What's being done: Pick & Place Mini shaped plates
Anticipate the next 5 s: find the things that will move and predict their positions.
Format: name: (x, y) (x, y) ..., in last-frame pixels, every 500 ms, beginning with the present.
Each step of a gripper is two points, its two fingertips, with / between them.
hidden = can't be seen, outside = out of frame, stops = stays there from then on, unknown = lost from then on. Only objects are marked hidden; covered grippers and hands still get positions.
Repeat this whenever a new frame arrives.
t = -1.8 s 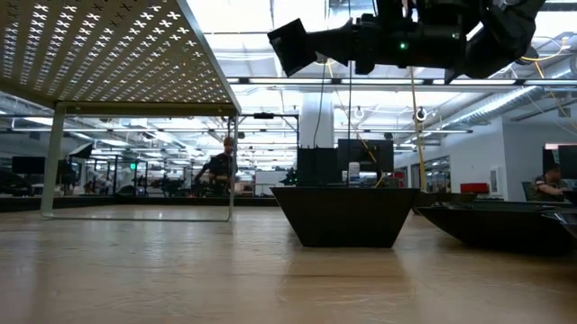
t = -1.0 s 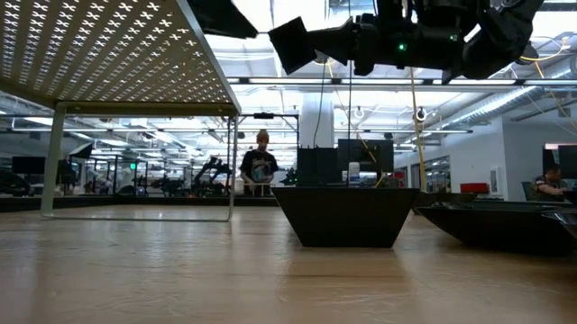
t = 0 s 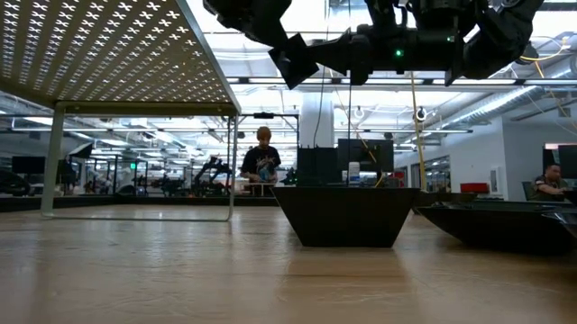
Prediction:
black square mini dish: (294, 61) (292, 60) (271, 28) hidden hidden hidden hidden hidden hidden hidden hidden
robot's left gripper: (273, 44)/(287, 51) (283, 51)/(285, 52) (261, 20)/(261, 20) outside outside outside outside outside outside outside outside

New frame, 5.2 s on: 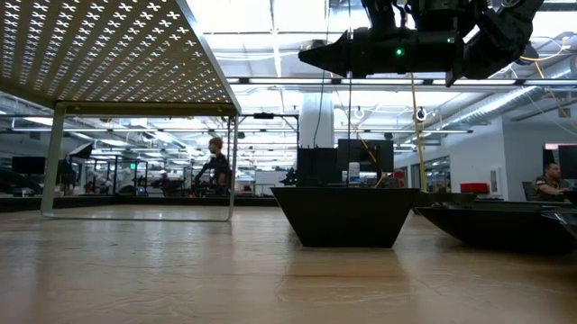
black flared mini dish: (441, 203) (441, 203) (441, 203) (441, 203) (441, 203) (441, 203) (441, 203) (440, 203) (401, 177) (347, 105) (274, 46)
robot's left gripper: outside outside outside outside (123, 21)/(105, 2) (132, 31)/(123, 17) (145, 45)/(139, 33) (148, 52)/(142, 40) stops
robot's right gripper: (299, 55)/(304, 55) (299, 55)/(304, 55) (299, 56)/(303, 56) (303, 60)/(307, 63) (340, 118)/(346, 119) (427, 159)/(441, 157) (451, 192)/(467, 190) (449, 193)/(454, 193) (413, 170)/(413, 170) (355, 93)/(355, 93) (291, 42)/(291, 42)

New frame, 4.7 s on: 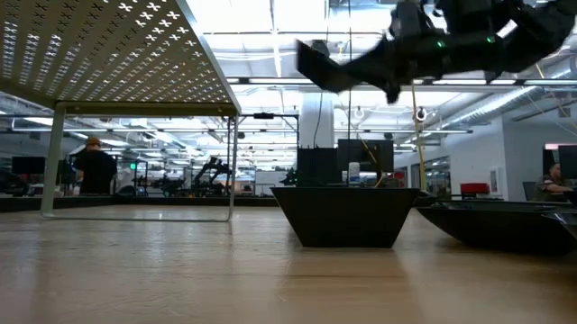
black flared mini dish: (326, 68) (239, 30) hidden hidden hidden hidden hidden hidden hidden hidden hidden
robot's right gripper: (337, 67)/(337, 67) (258, 28)/(258, 28) (182, 15)/(182, 15) (175, 8)/(175, 8) (174, 5)/(175, 10) (185, 14)/(186, 25) (200, 66)/(200, 67) (172, 63)/(172, 63) (248, 111)/(249, 111) (312, 176)/(320, 171) (345, 175)/(358, 176)

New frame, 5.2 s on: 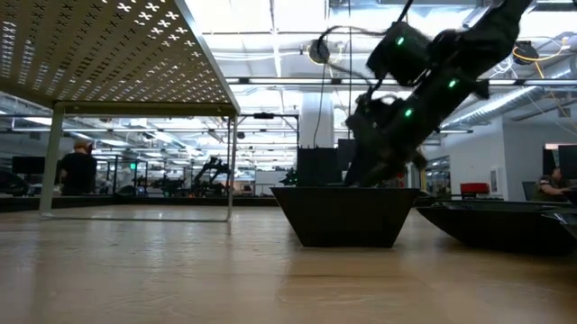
black glossy mini bowl: hidden hidden hidden hidden hidden hidden hidden (303, 122) (293, 82) stops
robot's left gripper: (148, 51)/(141, 40) (148, 51)/(142, 40) (148, 51)/(142, 40) (148, 51)/(141, 40) (148, 51)/(141, 40) (148, 51)/(141, 40) (148, 51)/(141, 40) (154, 32)/(149, 19) (203, 35)/(201, 19) (269, 52)/(275, 46) (275, 81)/(283, 81)
robot's right gripper: (347, 183)/(360, 186) (331, 189)/(344, 194) (334, 170)/(346, 172) (358, 184)/(372, 187) (357, 190)/(371, 193) (353, 197)/(362, 199) (345, 184)/(345, 184) (315, 102)/(315, 102) (308, 74)/(308, 74) stops

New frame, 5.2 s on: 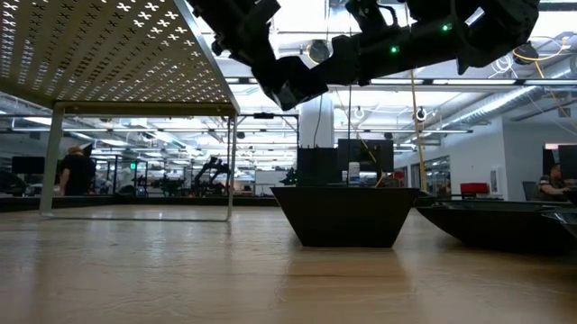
black glossy mini bowl: (290, 82) (270, 68) (243, 46) hidden hidden hidden hidden hidden hidden hidden hidden
robot's left gripper: (275, 80)/(278, 80) (263, 69)/(263, 69) (203, 24)/(203, 24) (116, 9)/(115, 8) (109, 25)/(108, 24) (122, 29)/(116, 23) (142, 23)/(137, 18) (164, 34)/(160, 31) outside (191, 24)/(186, 20) (193, 35)/(188, 32)
robot's right gripper: (305, 75)/(305, 75) (299, 63)/(303, 64) (294, 42)/(301, 47) (294, 45)/(300, 49) (294, 45)/(300, 49) (294, 45)/(300, 49) (294, 72)/(301, 78) (366, 138)/(354, 147) (407, 154)/(388, 161) (512, 148)/(506, 155) outside

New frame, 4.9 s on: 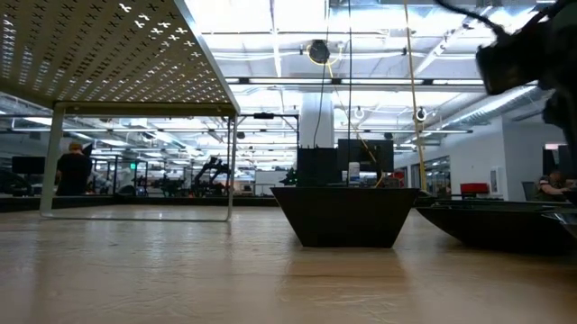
black wavy mini plate: hidden hidden hidden hidden hidden hidden (316, 40) (301, 32) (287, 24) hidden hidden
robot's left gripper: (193, 35)/(188, 32) (191, 38)/(186, 35) (187, 42)/(182, 40) (187, 42)/(182, 40) (187, 42)/(183, 39) (241, 22)/(240, 17) (267, 36)/(282, 37) (269, 37)/(281, 37) (275, 34)/(276, 34) outside outside
robot's right gripper: outside outside outside outside (541, 109)/(541, 109) (379, 21)/(379, 21) (326, 21)/(326, 21) (313, 12)/(313, 12) outside (328, 0)/outside (331, 3)/(345, 1)

